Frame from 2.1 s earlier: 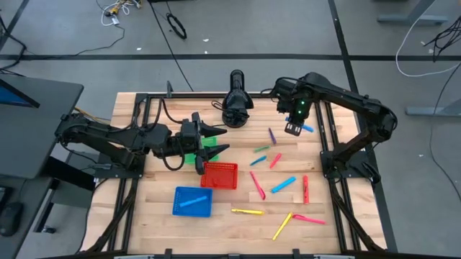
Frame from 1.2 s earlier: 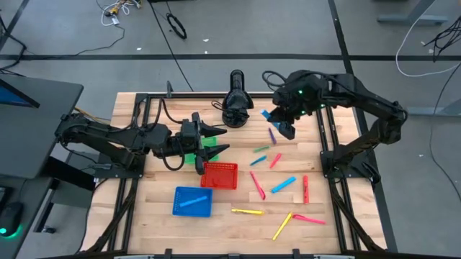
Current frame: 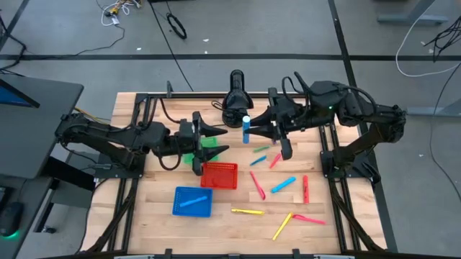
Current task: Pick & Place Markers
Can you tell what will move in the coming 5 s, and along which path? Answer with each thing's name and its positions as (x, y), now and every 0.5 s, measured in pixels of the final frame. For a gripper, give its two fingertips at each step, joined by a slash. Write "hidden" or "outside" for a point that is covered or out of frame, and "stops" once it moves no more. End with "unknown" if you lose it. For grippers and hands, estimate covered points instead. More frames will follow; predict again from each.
blue marker with white end: (246, 129) (236, 135) (232, 134) (230, 134) (230, 134) (227, 134) (223, 135) (211, 153) (197, 174) (187, 181) (194, 192)
robot's left gripper: (228, 133)/(229, 147) (229, 122)/(230, 136) (232, 129)/(232, 144) (235, 132)/(235, 147) (236, 139)/(236, 144) (234, 137)/(234, 142) (226, 141)/(226, 146) (211, 160)/(210, 164) (187, 181)/(186, 185) (180, 183)/(179, 187) (186, 190)/(185, 194)
robot's right gripper: (244, 130)/(243, 127) (234, 135)/(234, 132) (232, 134)/(232, 131) (229, 136)/(228, 133) (229, 136)/(228, 134) (230, 137)/(229, 127) (237, 136)/(236, 119) (236, 127)/(236, 112) (236, 125)/(235, 109) stops

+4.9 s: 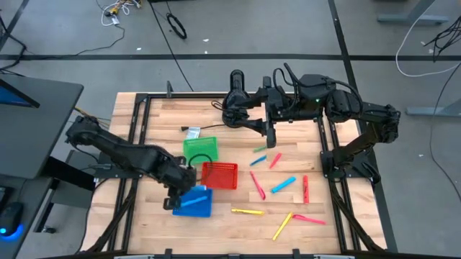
blue marker with white end: (194, 189) (196, 201) hidden hidden hidden (192, 212) stops
robot's left gripper: (184, 188)/(184, 192) (188, 199)/(188, 202) (190, 203)/(189, 207) (189, 205)/(188, 208) (187, 204)/(187, 212) (189, 201)/(189, 210) (195, 189)/(196, 198) (210, 154)/(211, 164) (202, 125)/(203, 136) stops
robot's right gripper: (235, 122)/(235, 106) (235, 119)/(235, 103) (235, 119)/(235, 103) (236, 122)/(236, 106) (236, 121)/(236, 105) (239, 121)/(239, 105) (244, 121)/(244, 105) (246, 129)/(246, 114) (245, 126)/(244, 110) (255, 137)/(254, 122) (284, 160)/(280, 146)

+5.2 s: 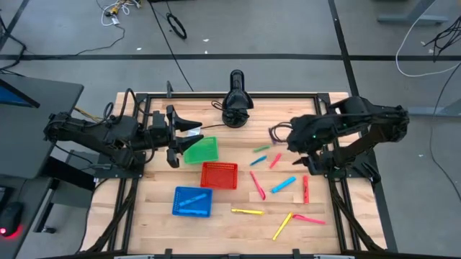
bright blue highlighter: (283, 185) (283, 185) (283, 185) (283, 185) (283, 185) (283, 185) (283, 185) (283, 185) (283, 185) (282, 184) (273, 181)
robot's right gripper: (294, 164)/(290, 150) (296, 165)/(291, 151) (296, 164)/(291, 150) (292, 169)/(288, 156) (291, 179)/(286, 167) (291, 185)/(286, 173) (290, 187)/(285, 176) (292, 187)/(287, 177) (291, 186)/(287, 178) (290, 183)/(288, 181) (281, 181)/(280, 179)

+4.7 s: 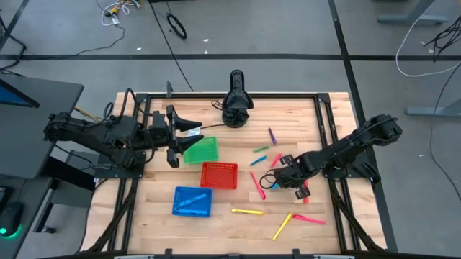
bright blue highlighter: (281, 183) (268, 179) (261, 169) (253, 156) (247, 141) (247, 135) (242, 133) (234, 134) (230, 135) stops
robot's left gripper: (203, 125)/(204, 136) (203, 125)/(204, 136) (203, 125)/(204, 136) (203, 125)/(204, 136) (203, 125)/(204, 136) (203, 125)/(204, 136) (206, 127)/(207, 138) (212, 126)/(213, 142) (230, 132)/(231, 150) (237, 133)/(238, 150) (236, 137)/(236, 141)
robot's right gripper: (289, 182)/(289, 180) (276, 179)/(275, 176) (269, 175)/(268, 172) (258, 160)/(258, 157) (247, 149)/(247, 146) (245, 144)/(245, 141) (239, 141)/(240, 137) (231, 144)/(231, 141) stops

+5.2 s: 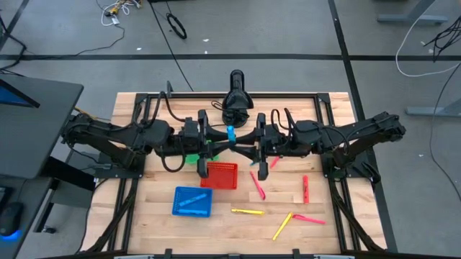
bright blue highlighter: (231, 137) (222, 135) (211, 151) (206, 168) (201, 183) (196, 198) hidden hidden (193, 207) stops
robot's left gripper: (236, 137)/(236, 141) (226, 133)/(227, 137) (214, 152)/(214, 156) (194, 168)/(194, 172) (180, 178)/(180, 181) (185, 188)/(185, 192) (193, 197)/(193, 201) (193, 201)/(192, 204) (193, 198)/(193, 204) (193, 196)/(193, 207) (202, 187)/(203, 198)
robot's right gripper: (230, 147)/(230, 142) (237, 147)/(237, 136) (242, 148)/(242, 133) stops

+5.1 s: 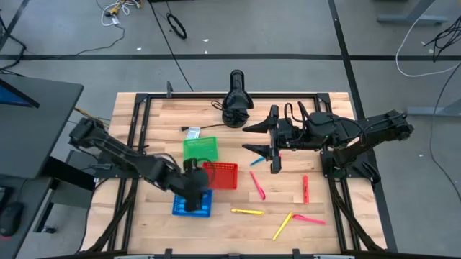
robot's left gripper: (207, 180)/(208, 192) (222, 149)/(225, 160) (226, 132)/(228, 146) (226, 133)/(228, 146) (226, 135)/(229, 148) (227, 127)/(230, 139) (227, 122)/(230, 134) stops
robot's right gripper: (242, 145)/(242, 130) (242, 146)/(242, 131) (242, 146)/(242, 132) (247, 159)/(245, 145) (273, 171)/(267, 158) (302, 166)/(293, 156) (318, 166)/(307, 158) (321, 170)/(310, 164) (318, 173)/(308, 168) (313, 181)/(304, 177) (316, 187)/(306, 185)

